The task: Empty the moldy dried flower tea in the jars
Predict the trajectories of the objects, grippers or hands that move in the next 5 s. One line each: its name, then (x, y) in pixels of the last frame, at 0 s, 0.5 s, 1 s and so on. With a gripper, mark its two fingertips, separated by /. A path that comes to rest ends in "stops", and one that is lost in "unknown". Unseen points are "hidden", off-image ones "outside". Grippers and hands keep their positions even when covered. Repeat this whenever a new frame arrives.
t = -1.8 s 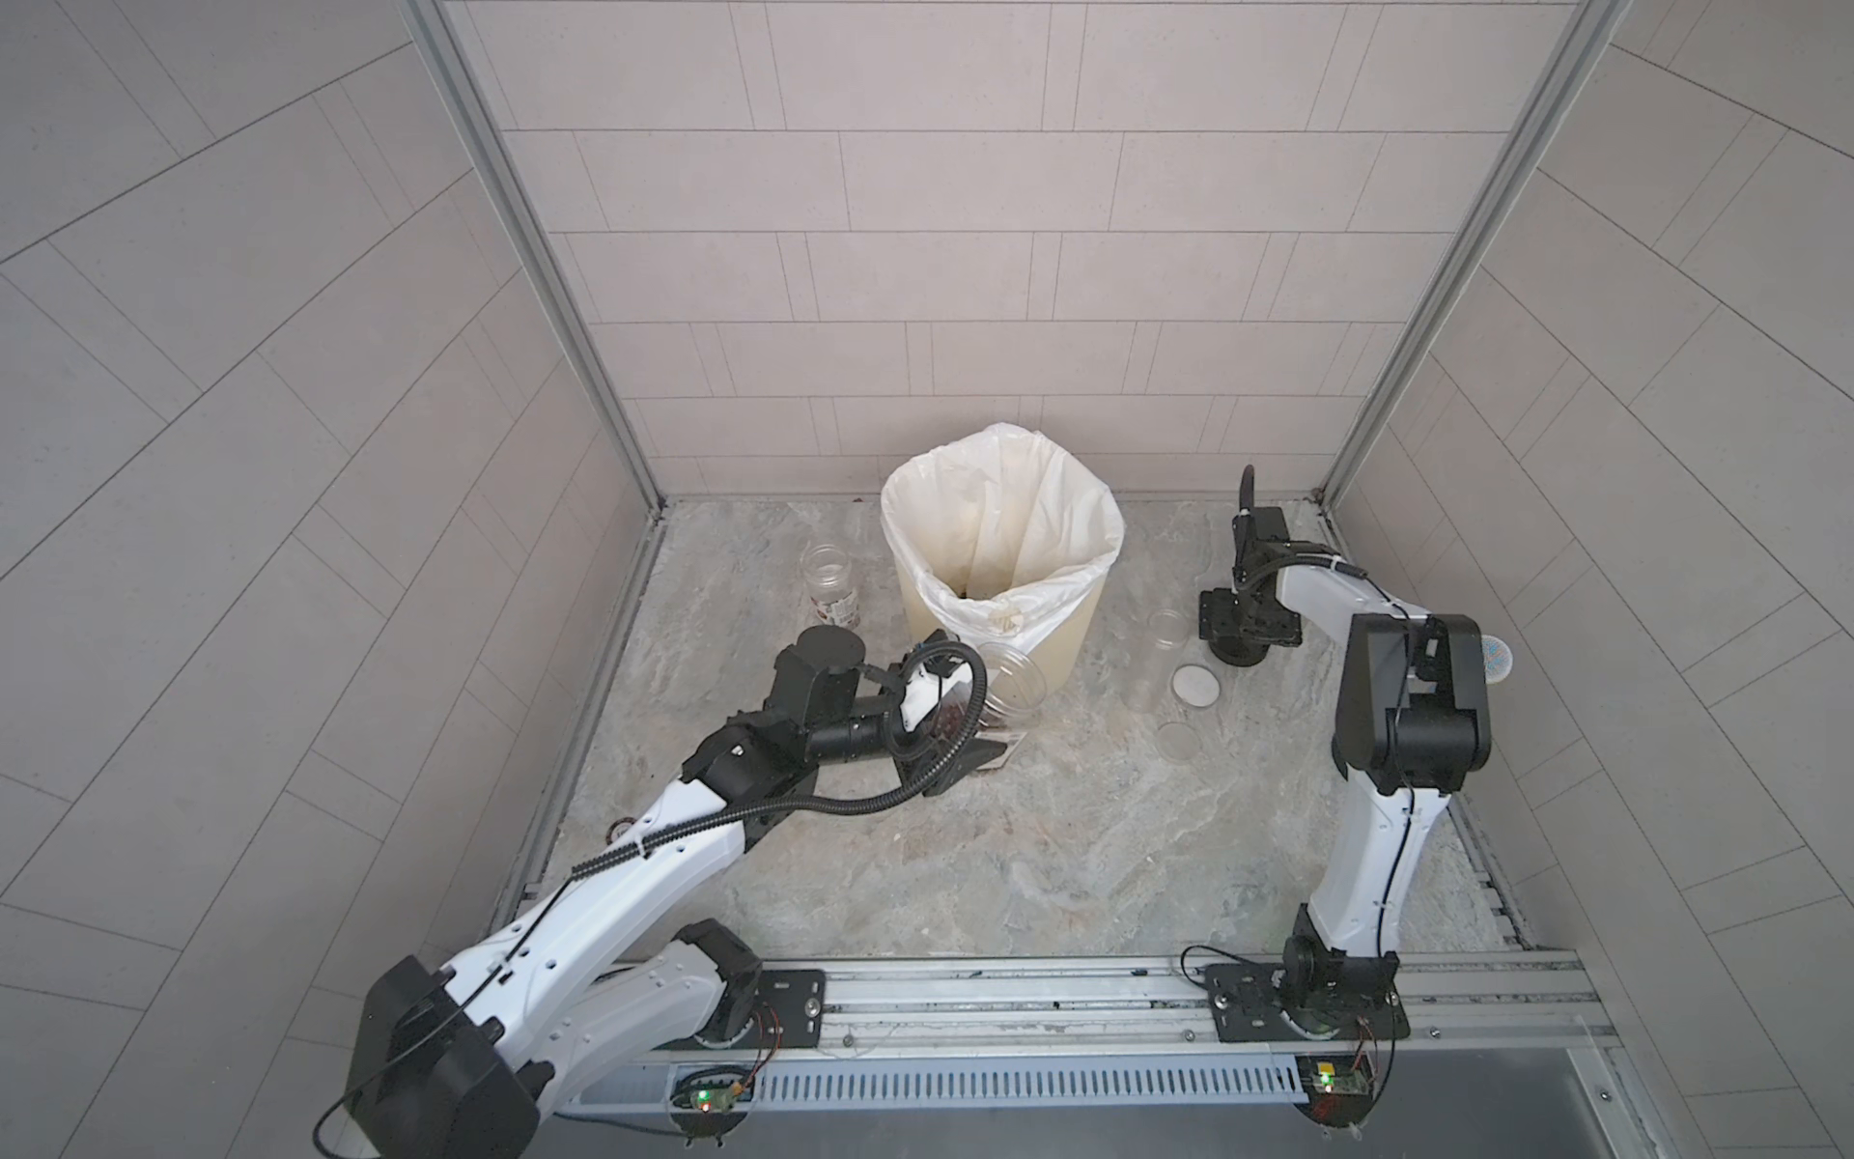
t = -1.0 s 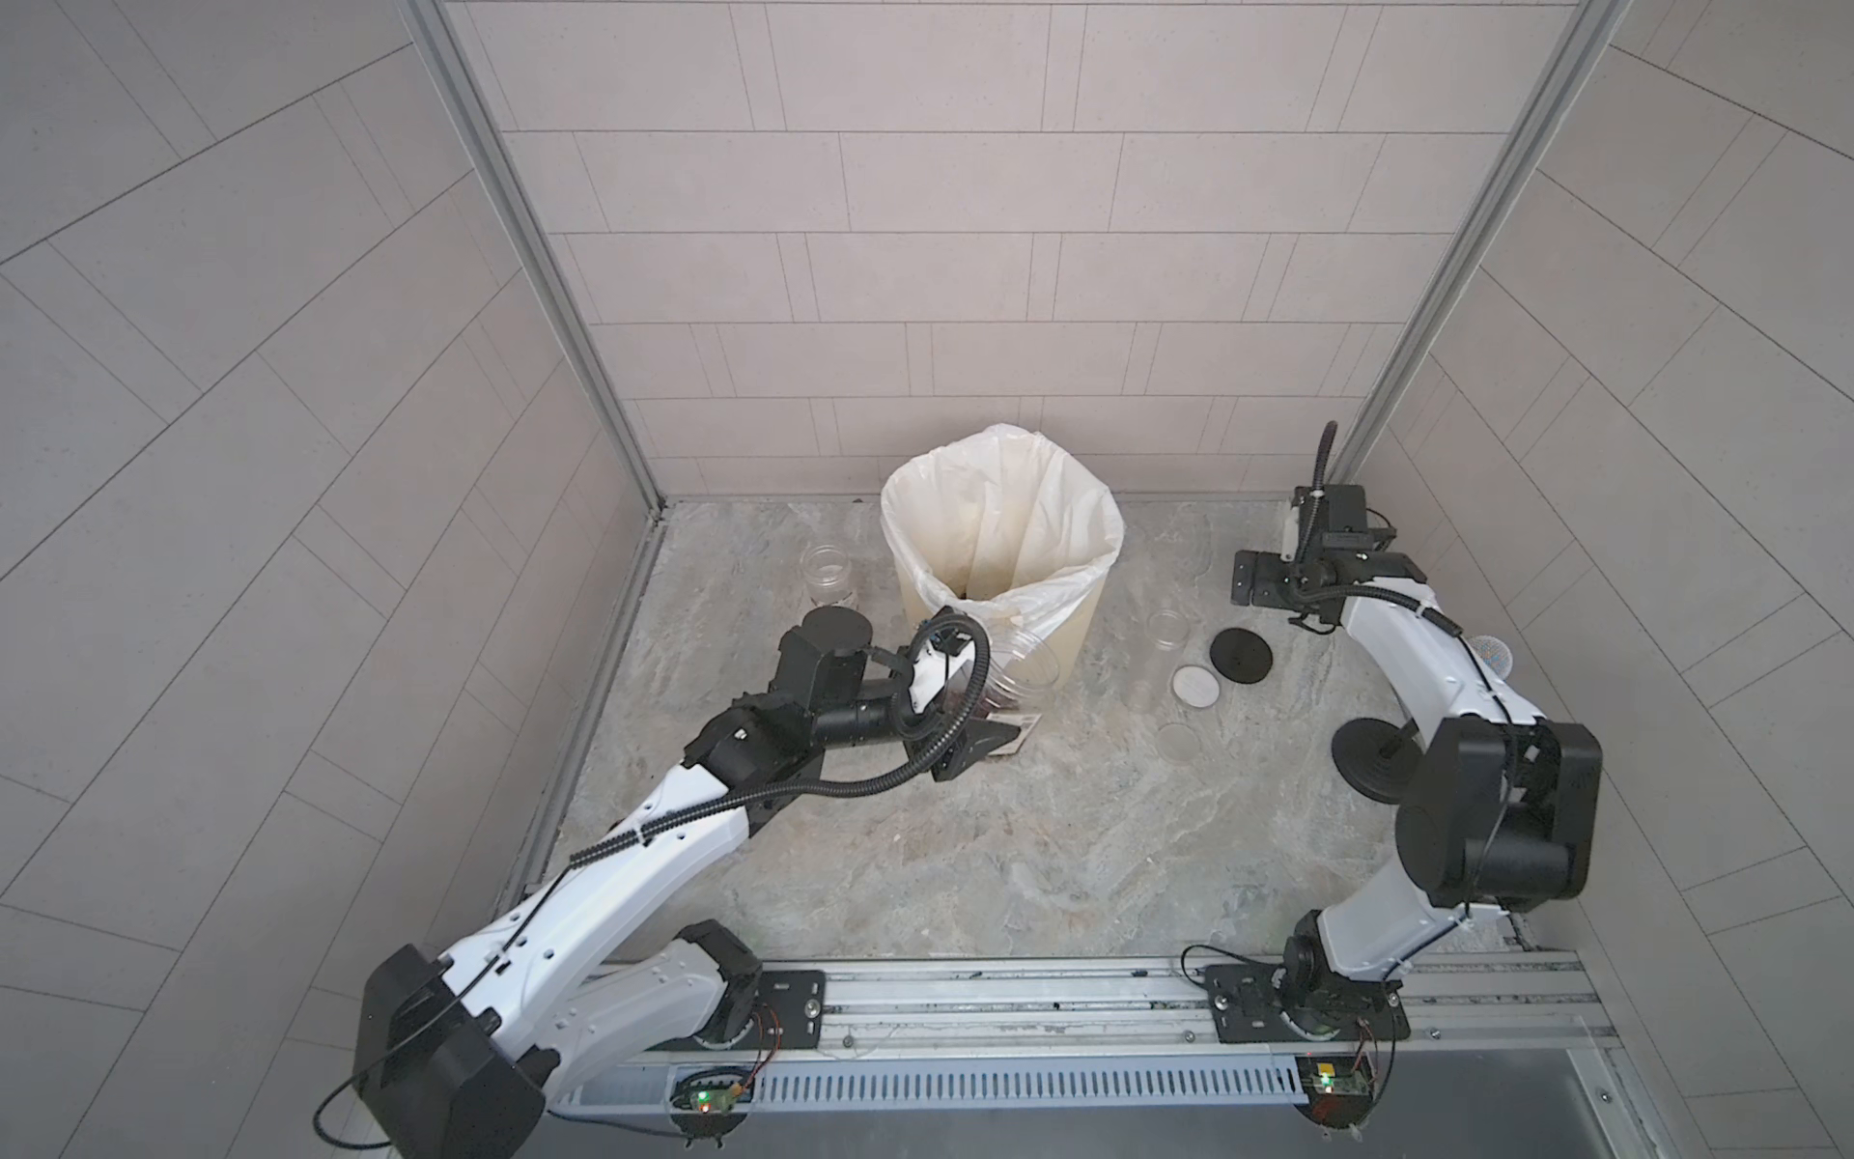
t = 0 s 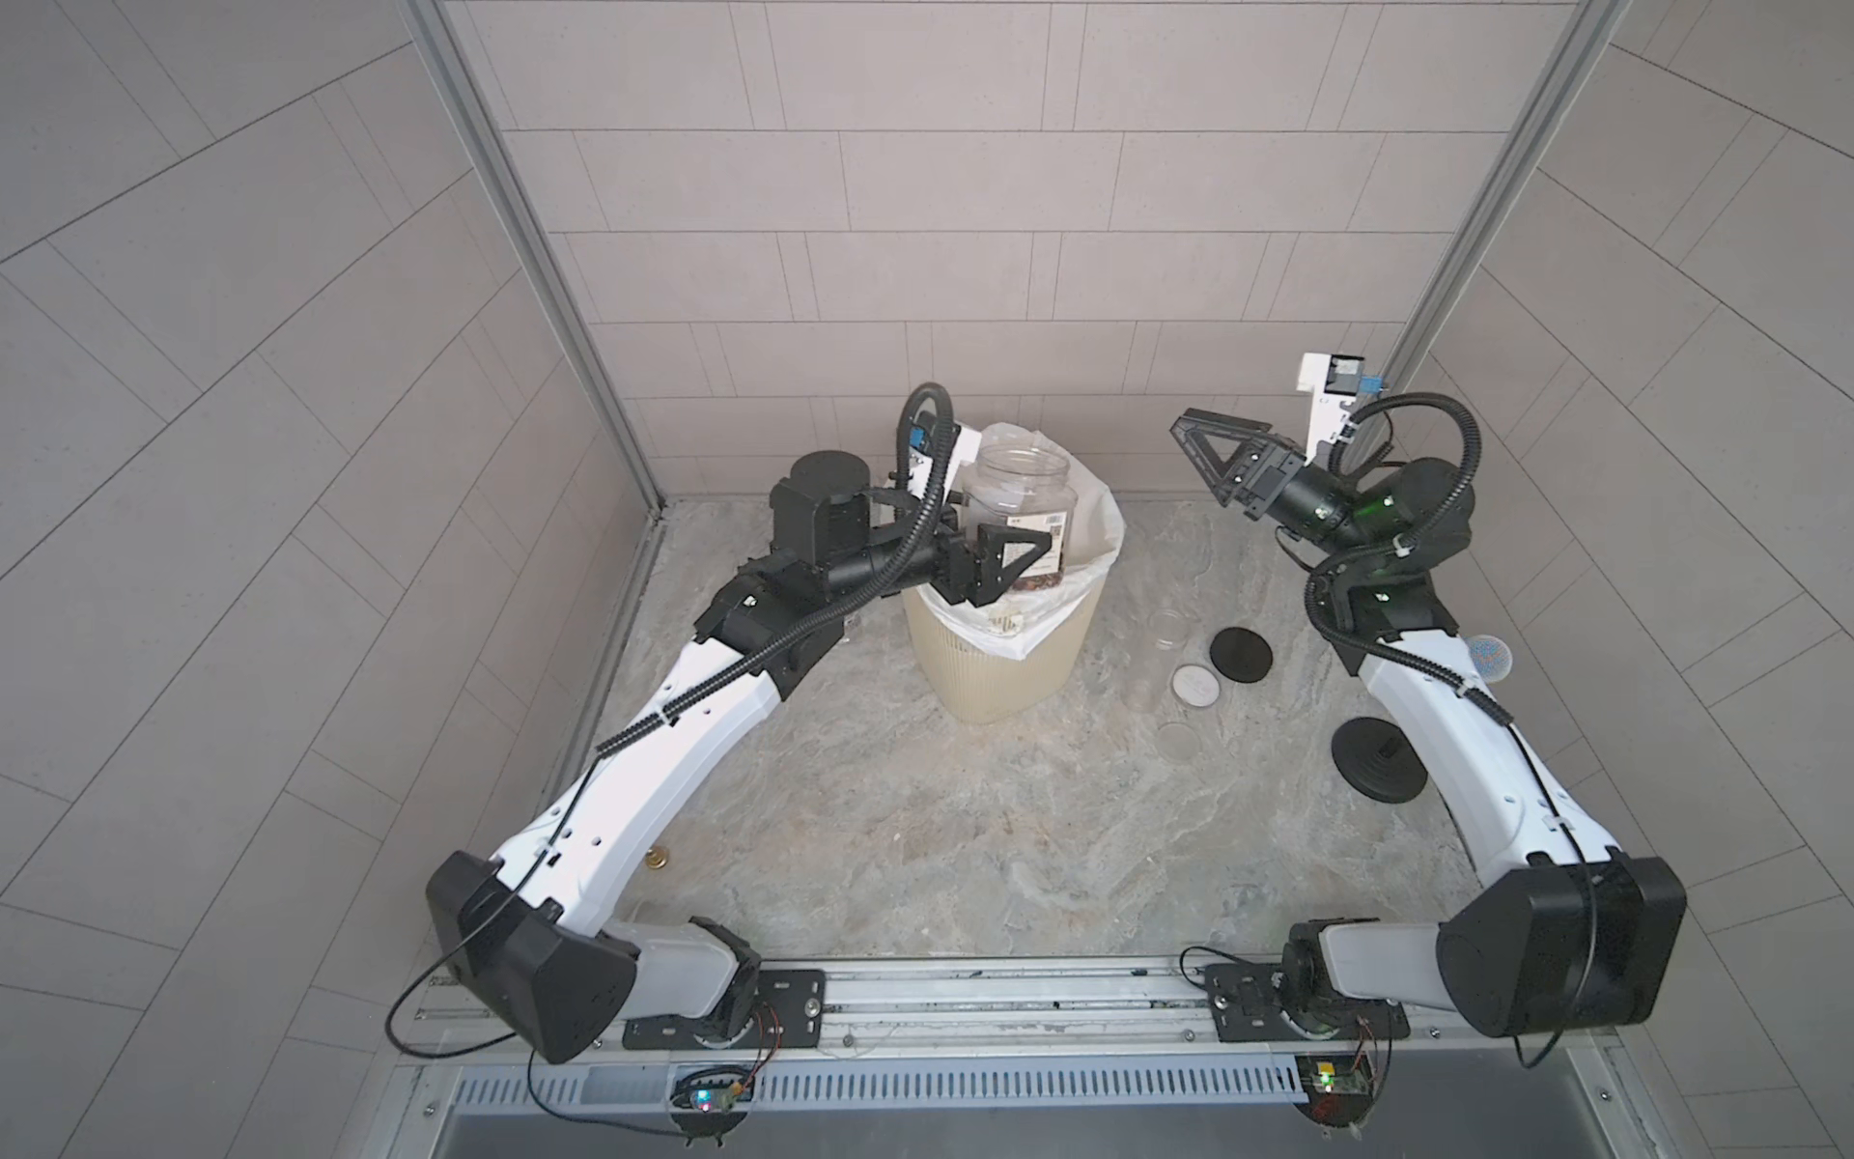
clear square jar with label: (1017, 510) (1017, 485) (1018, 466) (1019, 461) (1027, 460) (1050, 466) (1052, 487) (1049, 508) stops
left gripper: (1054, 539)/(1046, 510) (1051, 503)/(1042, 481) (1048, 476)/(1039, 460) (1046, 478)/(1037, 461) (1031, 482)/(1019, 466) (991, 464)/(975, 456) (977, 458)/(961, 452) (996, 477)/(984, 471) (1009, 495)/(1001, 489) stops
right gripper: (1170, 429)/(1191, 411) (1085, 447)/(1116, 424) (1031, 453)/(1065, 431) (1024, 444)/(1052, 430) (1031, 440)/(1054, 432) (1041, 453)/(1065, 438) (1035, 506)/(1064, 462) (1031, 544)/(1058, 480) (1030, 552)/(1054, 484) (1030, 551)/(1057, 480) (1033, 548)/(1069, 464)

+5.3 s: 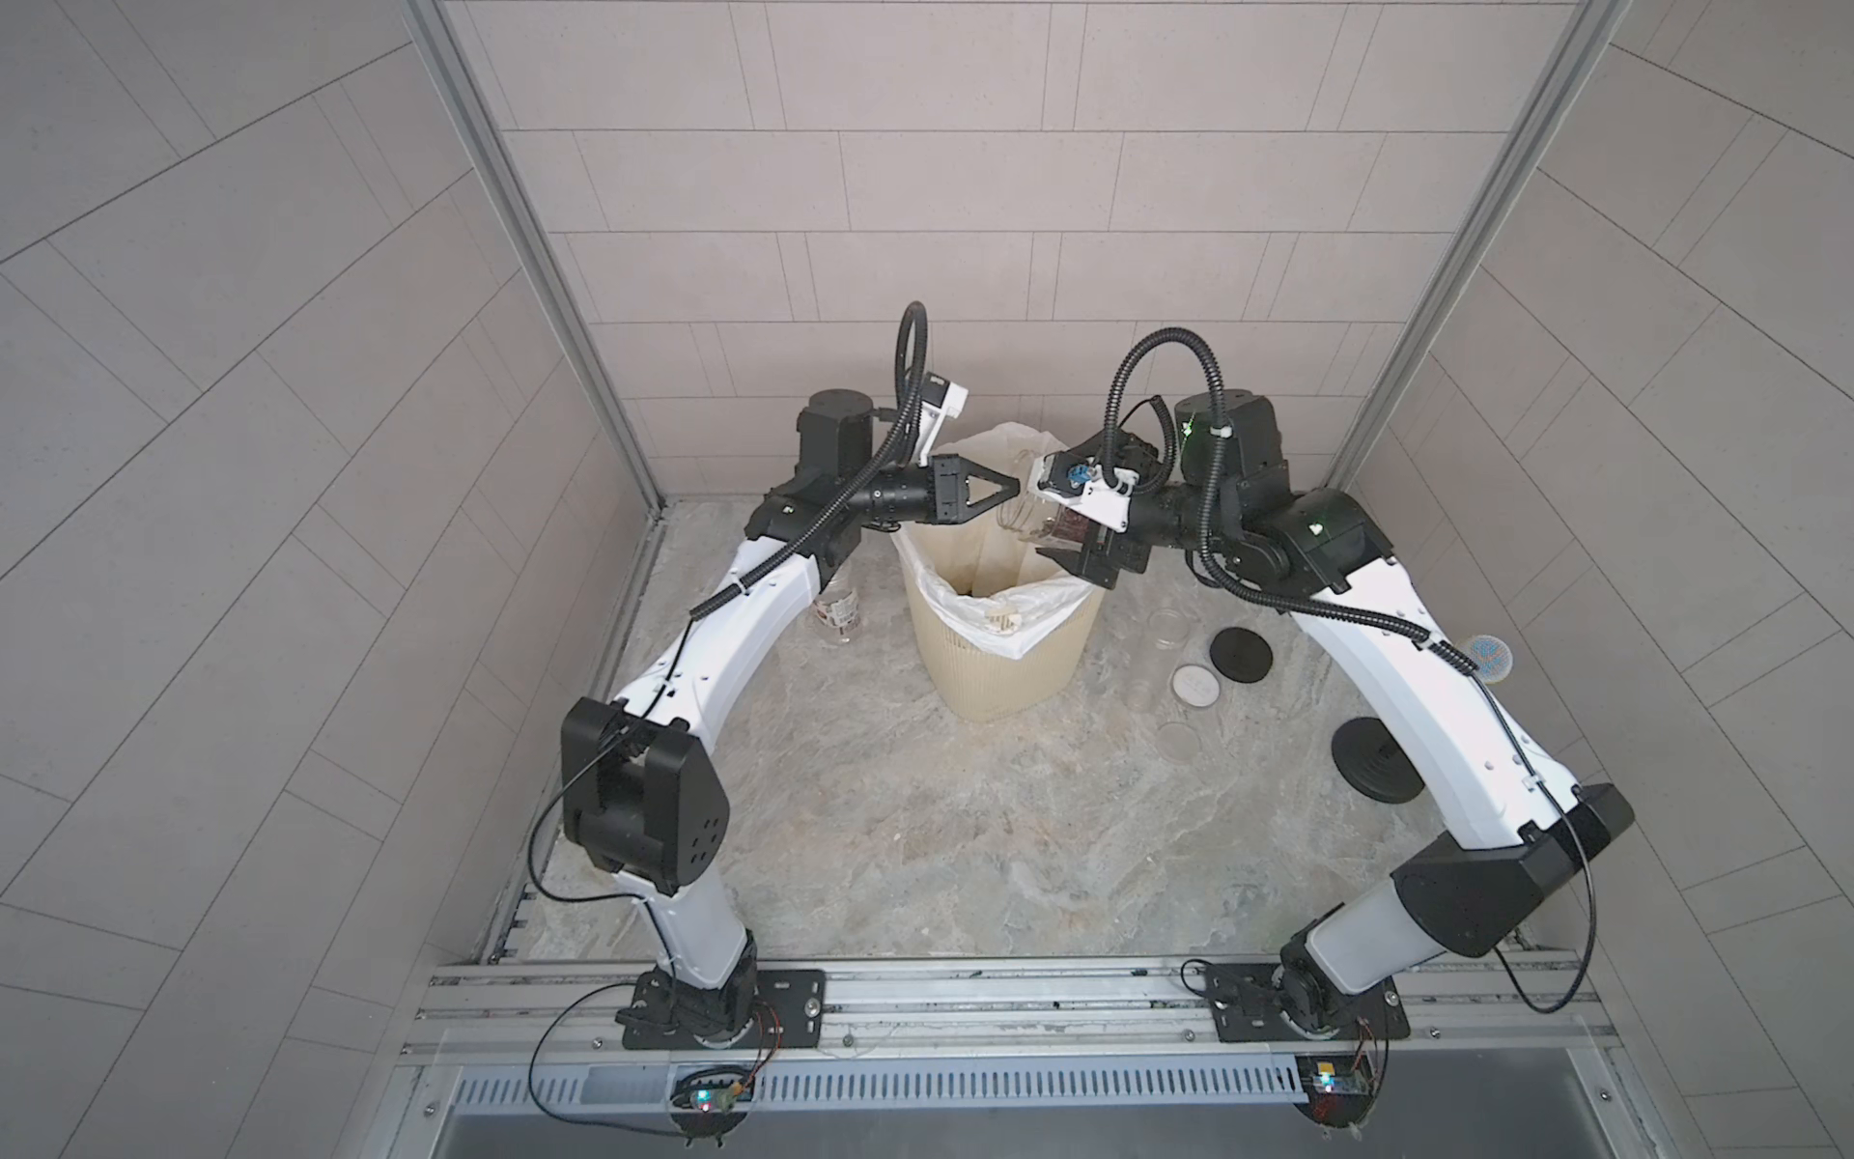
clear square jar with label: (1057, 504) (1042, 484) (1023, 437) (1028, 429) (1030, 437) (1027, 440) (1025, 444) (1018, 425) (1020, 423) (1027, 428) (1039, 442)
left gripper: (1023, 487)/(1014, 481) (998, 472)/(991, 467) (975, 431)/(967, 426) (983, 422)/(974, 419) (987, 428)/(978, 424) (985, 431)/(974, 425) (987, 437)/(976, 432) (978, 425)/(969, 419) (978, 423)/(969, 417) (982, 428)/(973, 422) (995, 441)/(983, 435)
right gripper: (1034, 548)/(1078, 452) (1047, 532)/(1094, 436) (1072, 460)/(1116, 403) (1086, 436)/(1089, 405) (1082, 462)/(1071, 403) (1071, 461)/(1065, 400) (1064, 457)/(1061, 396) (1058, 463)/(1058, 399) (1053, 465)/(1054, 400) (1050, 471)/(1051, 401) (1056, 485)/(1049, 404)

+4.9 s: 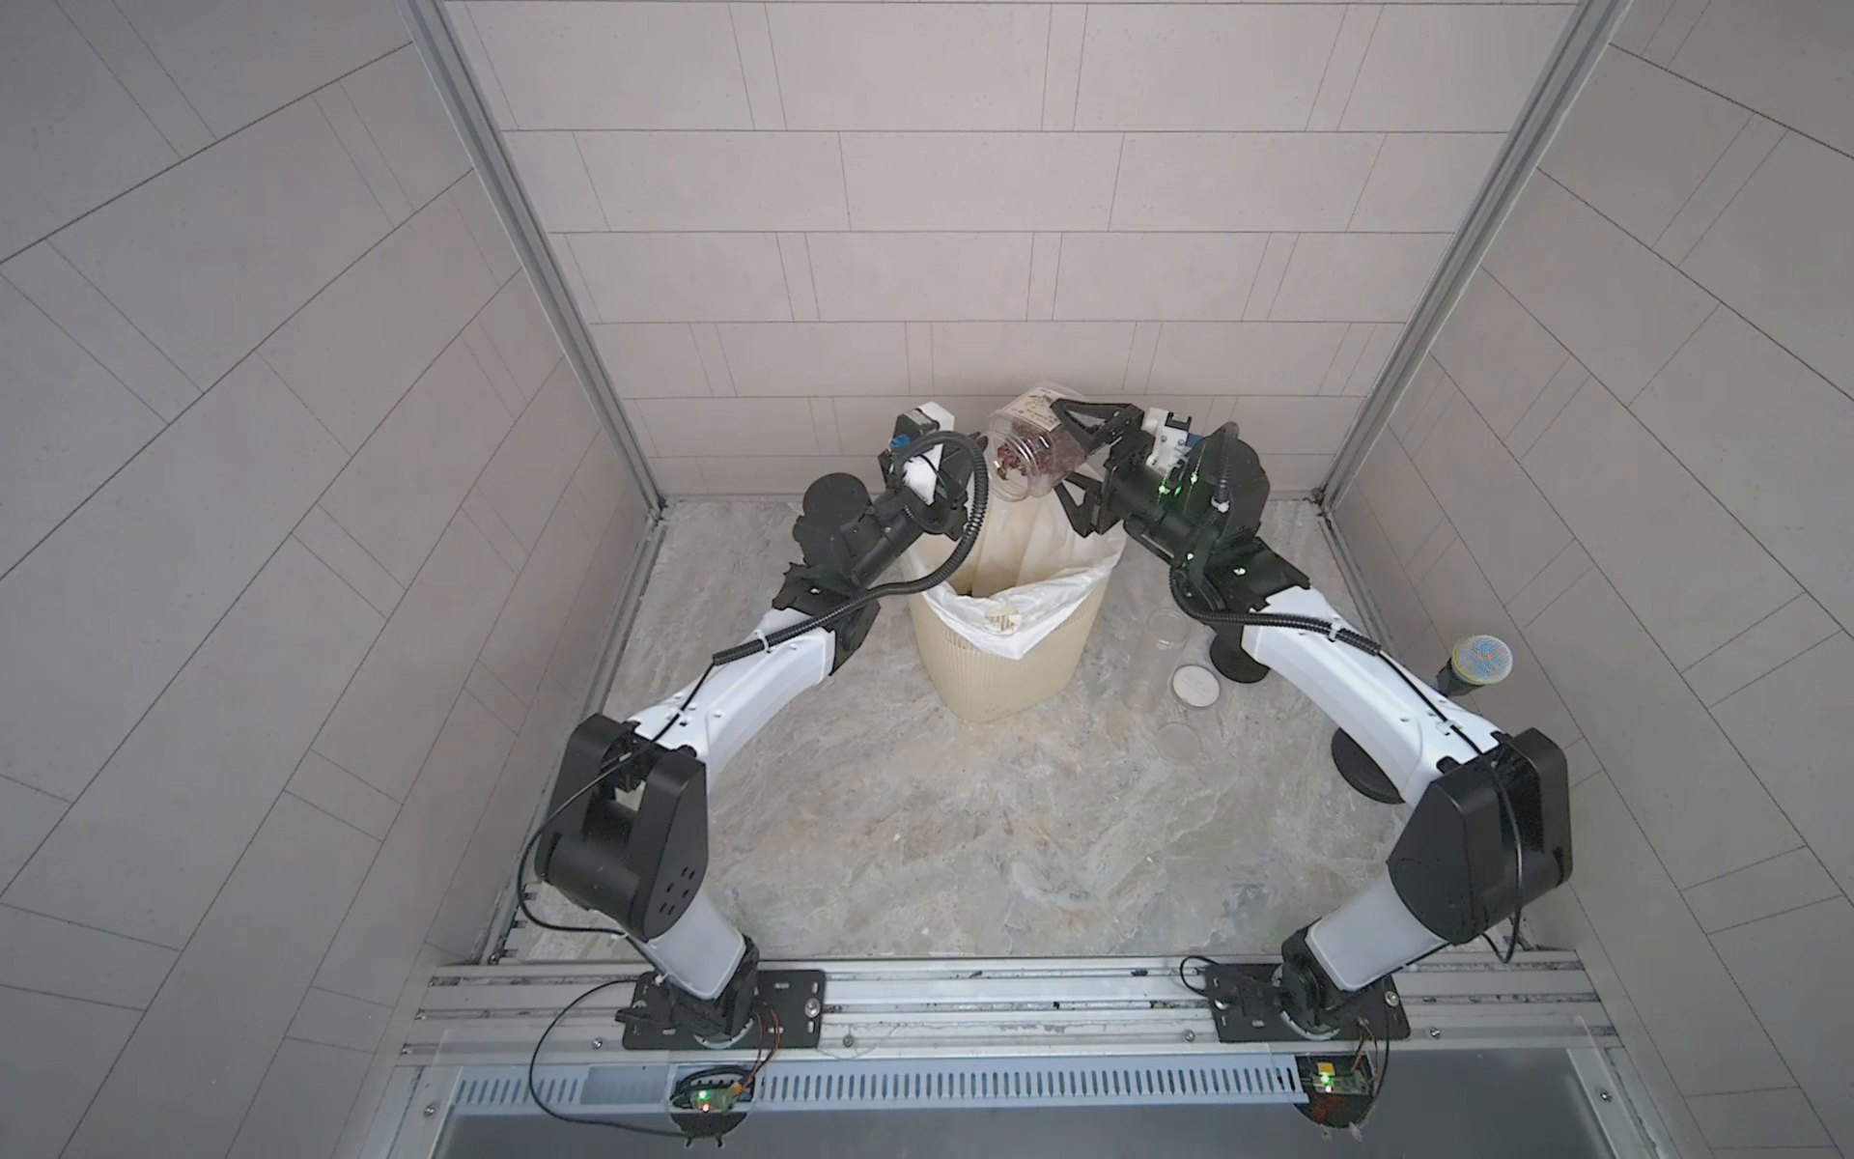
clear square jar with label: (1037, 440) (1046, 446) (1059, 445) (1065, 453) (1057, 457) (1041, 455) (1025, 452) (1052, 441) (1078, 430) (1088, 423) (1065, 423)
left gripper: (991, 440)/(979, 435) (1005, 445)/(988, 433) (1004, 451)/(969, 431) (948, 456)/(921, 458) (924, 498)/(896, 498) (911, 510)/(885, 508) (898, 522)/(875, 519) (911, 518)/(887, 516) (924, 515)/(899, 514) (954, 503)/(925, 503) (1004, 482)/(971, 480)
right gripper: (1054, 484)/(1049, 403) (1064, 485)/(1051, 406) (1074, 467)/(1064, 411) (1049, 429)/(1076, 436) (1014, 457)/(1056, 443) (998, 468)/(1046, 443) (982, 478)/(1037, 443) (1011, 452)/(1059, 434) (1041, 426)/(1081, 424) (1061, 394)/(1093, 414) (1053, 394)/(1083, 414)

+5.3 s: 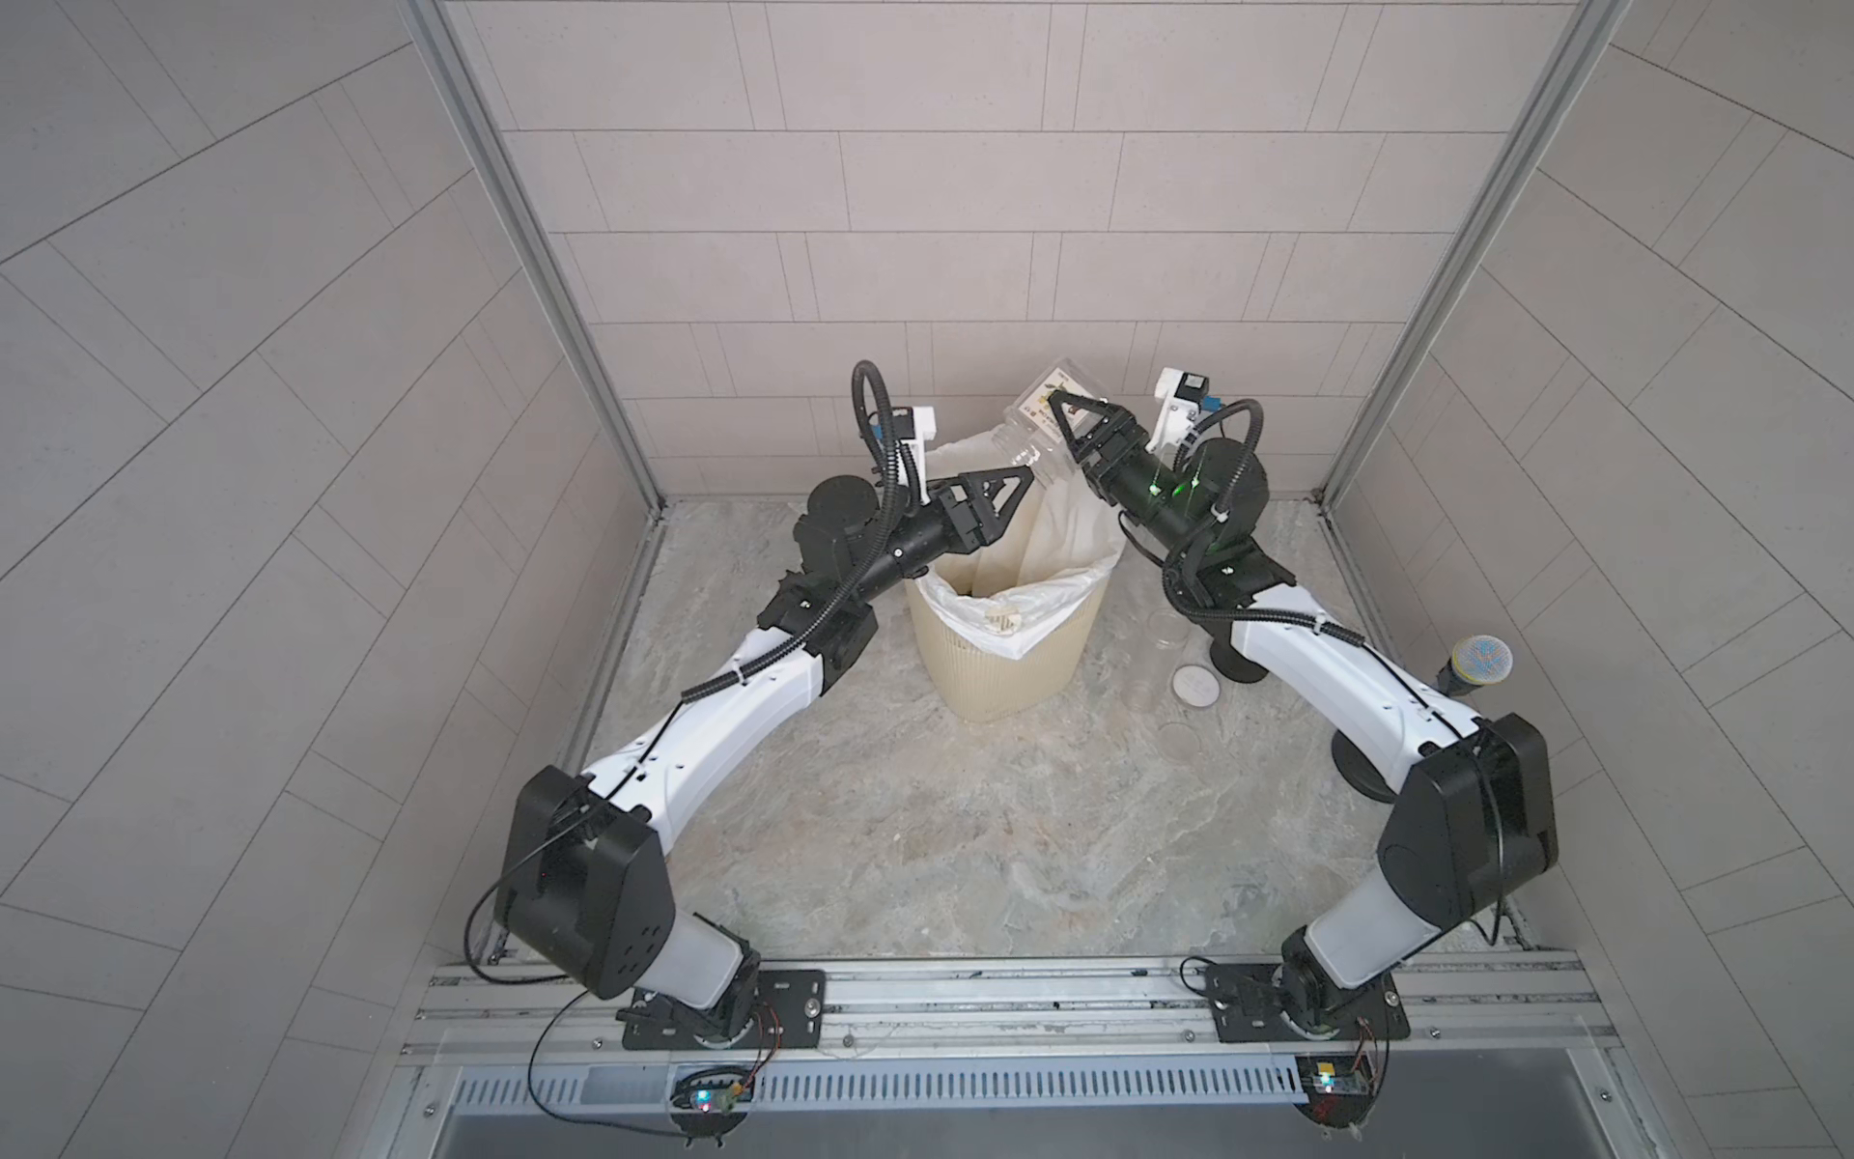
clear square jar with label: (1052, 423) (1043, 426) (1043, 421) (963, 436) (829, 463) (722, 507) (727, 597) stops
left gripper: (1034, 469)/(999, 466) (1044, 456)/(1016, 453) (1045, 451)/(1023, 444) (973, 460)/(945, 452) (851, 478)/(811, 471) (755, 515)/(705, 511) (763, 601)/(710, 605) (768, 582)/(710, 590) (772, 581)/(707, 588) (773, 569)/(702, 578) (767, 550)/(701, 558)
right gripper: (1049, 394)/(1078, 414) (1043, 397)/(1073, 420) (1043, 392)/(1074, 415) (1065, 396)/(1096, 418) (1103, 403)/(1131, 429) (1134, 413)/(1160, 442) (1143, 432)/(1166, 464) (1148, 448)/(1171, 477) (1151, 453)/(1175, 482) (1171, 459)/(1188, 489) (1214, 479)/(1220, 509)

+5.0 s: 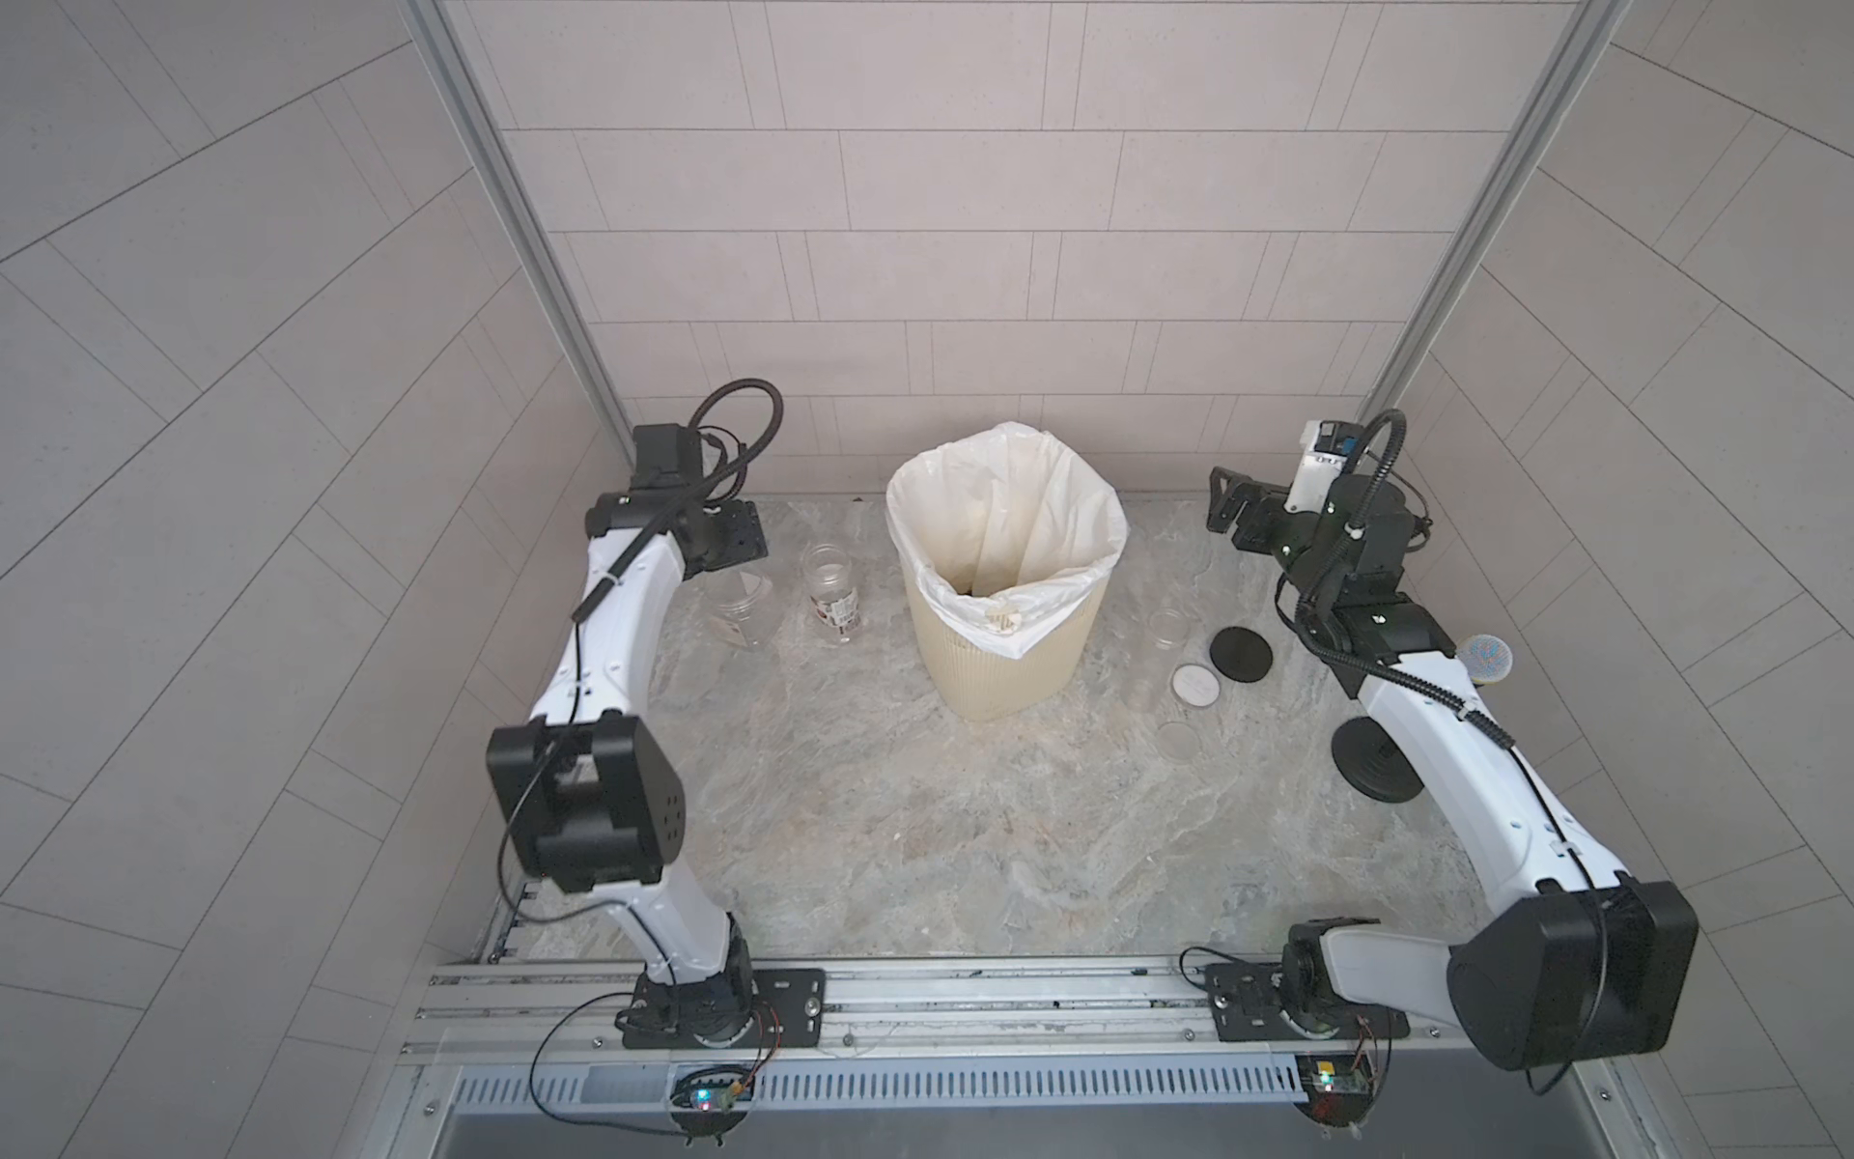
left gripper: (765, 545)/(698, 553) (800, 623)/(733, 623) (802, 622)/(732, 626) (805, 639)/(722, 647) (807, 642)/(714, 651) stops
right gripper: (1214, 469)/(1217, 501) (1220, 617)/(1263, 614) (1219, 657)/(1276, 657) (1211, 681)/(1278, 683) (1204, 665)/(1275, 668) (1205, 668)/(1277, 671) (1210, 683)/(1280, 686) (1210, 676)/(1280, 679) stops

